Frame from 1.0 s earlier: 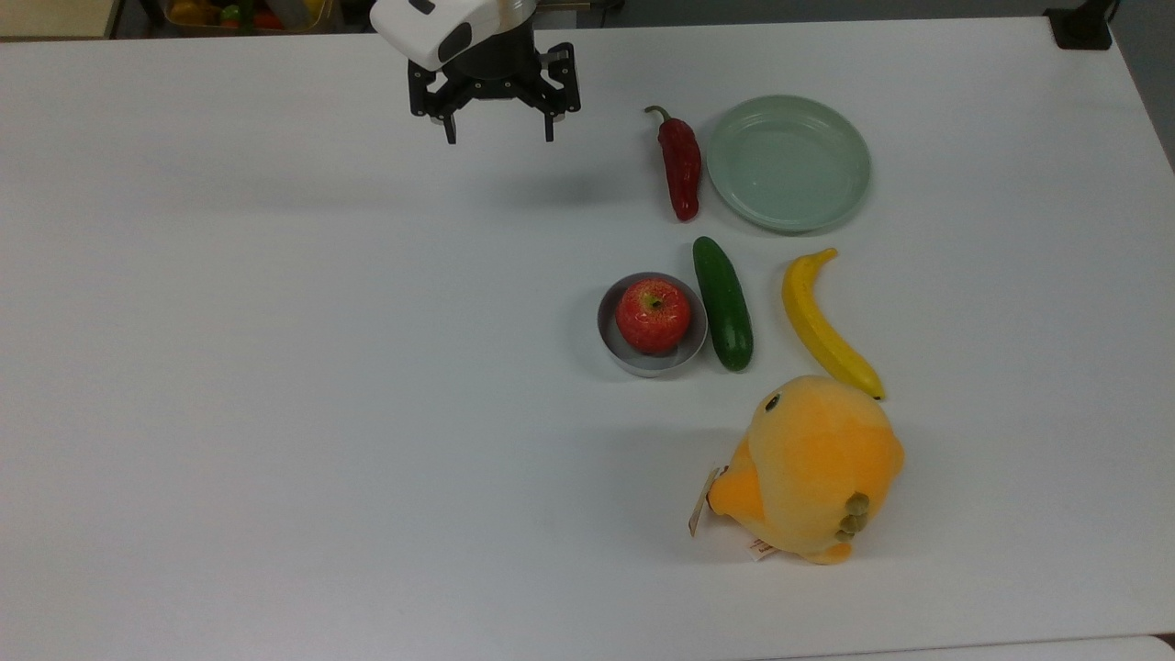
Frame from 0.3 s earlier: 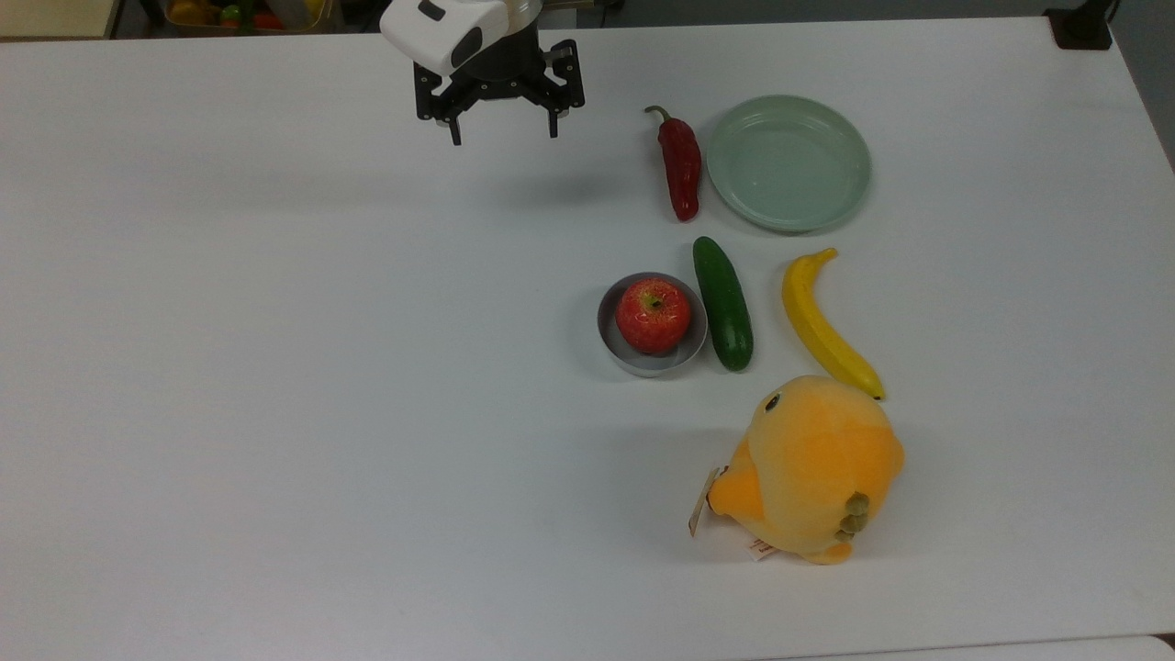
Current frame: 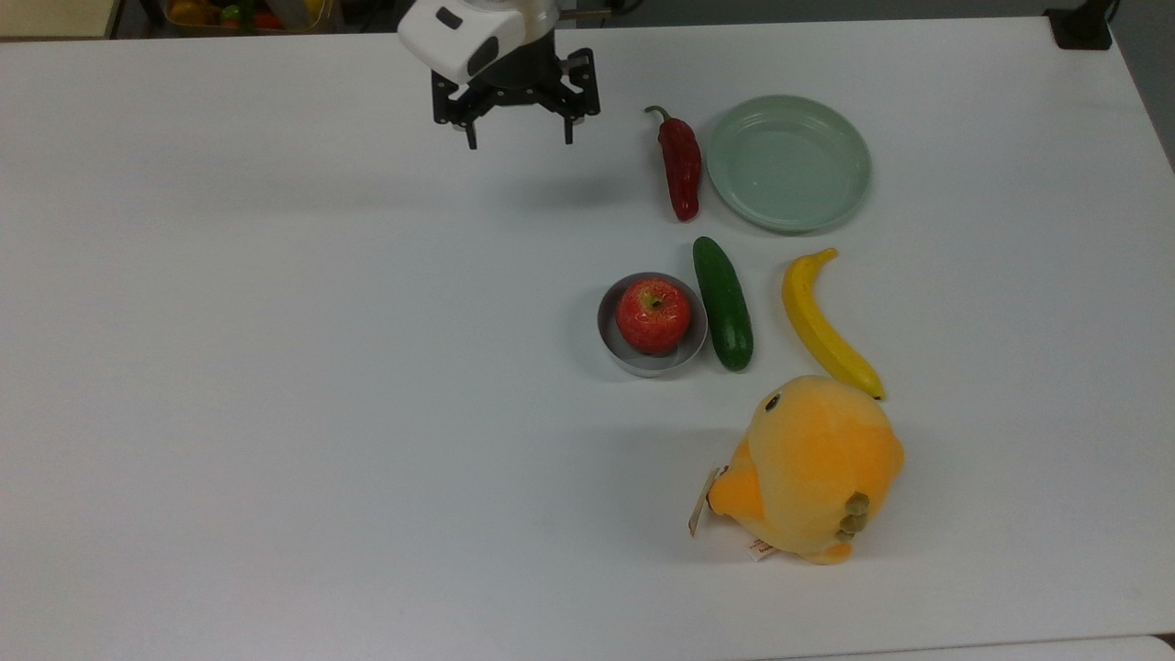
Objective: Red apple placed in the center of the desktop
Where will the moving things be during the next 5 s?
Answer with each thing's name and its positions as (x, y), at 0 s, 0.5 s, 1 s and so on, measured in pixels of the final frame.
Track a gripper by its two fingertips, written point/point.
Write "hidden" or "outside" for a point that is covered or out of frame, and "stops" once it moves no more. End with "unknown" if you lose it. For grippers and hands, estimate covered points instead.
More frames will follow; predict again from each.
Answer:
red apple: (654, 316) (654, 316) (654, 316) (654, 316) (654, 319) (655, 302) (573, 239) (455, 220) (426, 258) (431, 279) (449, 282)
gripper: (478, 143)/(565, 139) (519, 194)/(607, 199) (608, 269)/(691, 273) (618, 312)/(699, 313) (625, 321)/(688, 322) (630, 310)/(696, 312) (546, 234)/(616, 240) (417, 217)/(484, 225) (384, 257)/(449, 266) (400, 281)/(463, 290) (422, 283)/(485, 292)

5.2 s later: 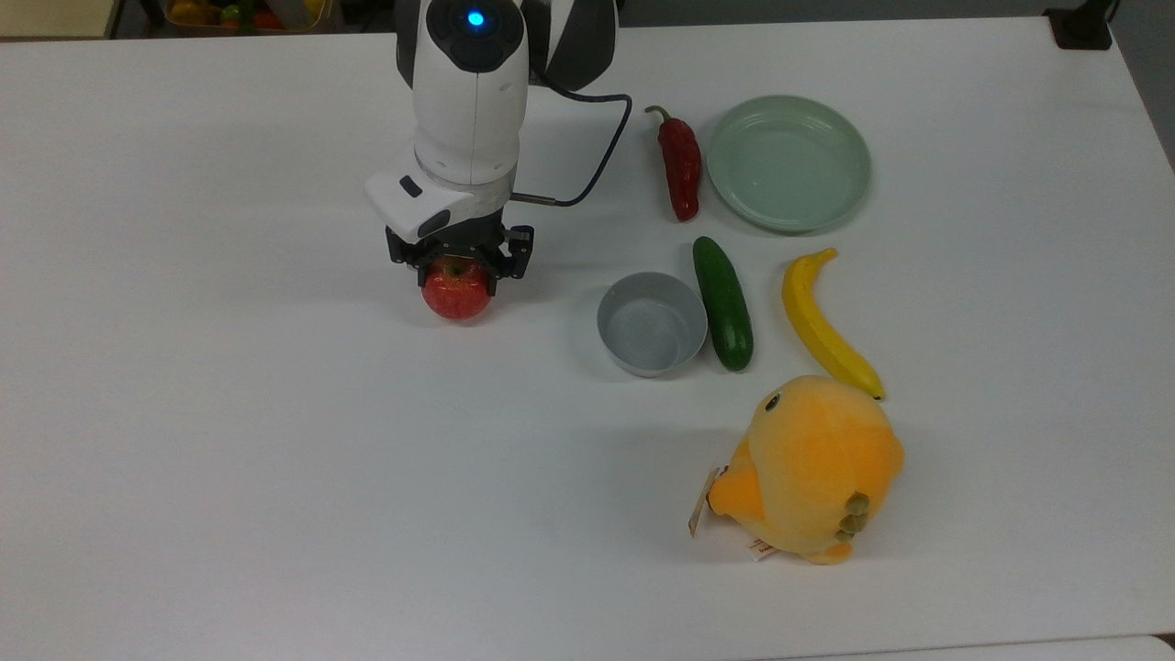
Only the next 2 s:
gripper: (426, 283)/(489, 292) (417, 279)/(498, 291) (440, 258)/(524, 270) (453, 151)/(544, 164) (474, 114)/(565, 124)

